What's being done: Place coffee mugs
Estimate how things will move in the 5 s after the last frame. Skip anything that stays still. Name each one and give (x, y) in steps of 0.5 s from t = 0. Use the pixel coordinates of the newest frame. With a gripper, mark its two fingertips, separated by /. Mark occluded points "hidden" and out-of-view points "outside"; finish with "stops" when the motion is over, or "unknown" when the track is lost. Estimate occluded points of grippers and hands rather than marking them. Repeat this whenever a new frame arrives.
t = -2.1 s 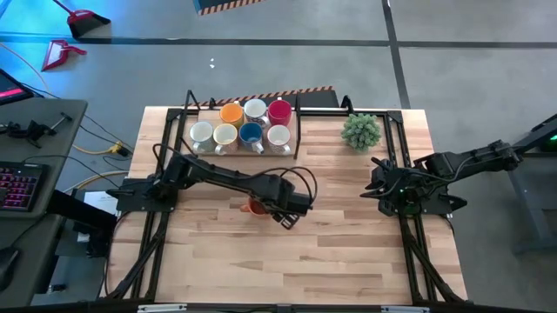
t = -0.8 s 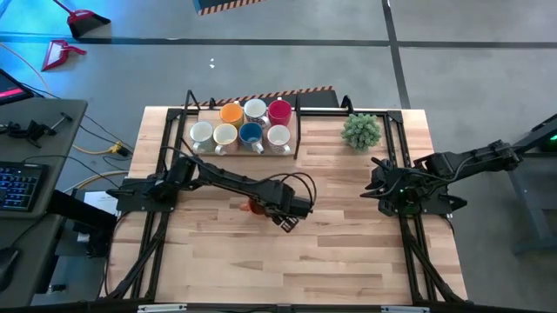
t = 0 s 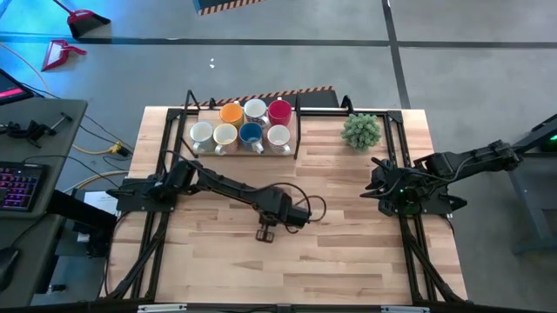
robot's left gripper: (268, 215)/(268, 216) (268, 213)/(268, 213) (272, 227)/(272, 228) (267, 223)/(264, 227) (274, 220)/(270, 227) (279, 225)/(277, 234) (287, 225)/(291, 234) (285, 220)/(289, 229) (287, 217)/(291, 225) stops

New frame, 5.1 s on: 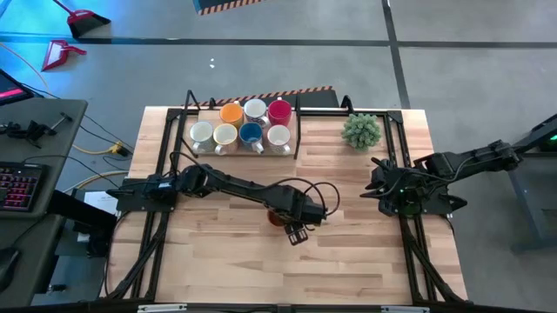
terracotta orange mug: (278, 215) (278, 215) hidden hidden hidden hidden hidden hidden (199, 101) stops
robot's left gripper: (288, 216)/(292, 224) (285, 218)/(289, 226) (287, 220)/(287, 221) (278, 213)/(278, 213) (268, 196)/(268, 196) (262, 153)/(263, 153) (247, 115)/(247, 115) (227, 99)/(227, 99) (204, 112)/(204, 112) (208, 111)/(208, 111) (208, 109)/(209, 109)

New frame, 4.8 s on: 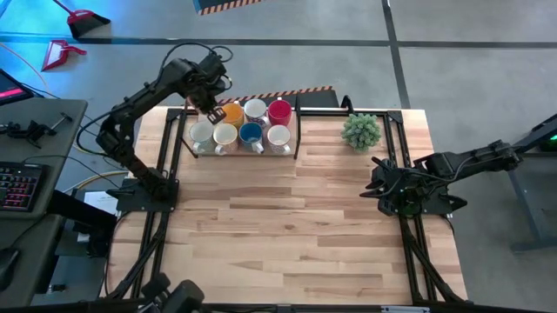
terracotta orange mug: (200, 98) (205, 102) (206, 109) (206, 110) stops
robot's left gripper: (208, 108)/(208, 108) (212, 110)/(212, 111) (212, 120)/(212, 120) (214, 119)/(214, 119) (213, 120)/(213, 120) (216, 118)/(216, 118) (215, 121)/(215, 121) stops

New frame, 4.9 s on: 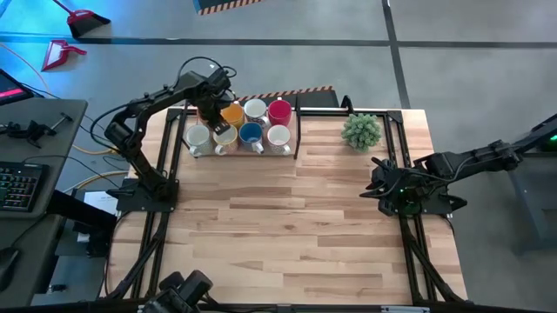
robot's left gripper: (213, 123)/(215, 126) (212, 119)/(215, 122) (214, 112)/(217, 116) (233, 134)/(235, 138) (240, 162)/(242, 167) (208, 145)/(211, 150) (202, 141)/(205, 145) stops

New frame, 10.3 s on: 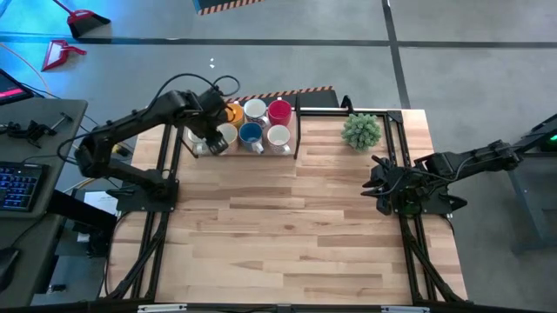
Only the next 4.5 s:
robot's left gripper: (213, 134)/(217, 140) (238, 153)/(241, 158) (245, 186)/(247, 193) (253, 190)/(256, 197) (269, 164)/(271, 171) (275, 144)/(277, 150) (281, 140)/(281, 147) (283, 156)/(283, 161) (282, 159)/(282, 162) (281, 151)/(282, 155)
robot's right gripper: (362, 193)/(363, 188) (358, 189)/(359, 184) (351, 188)/(351, 182) (348, 179)/(349, 173) (348, 176)/(349, 171) (348, 178)/(350, 173) stops

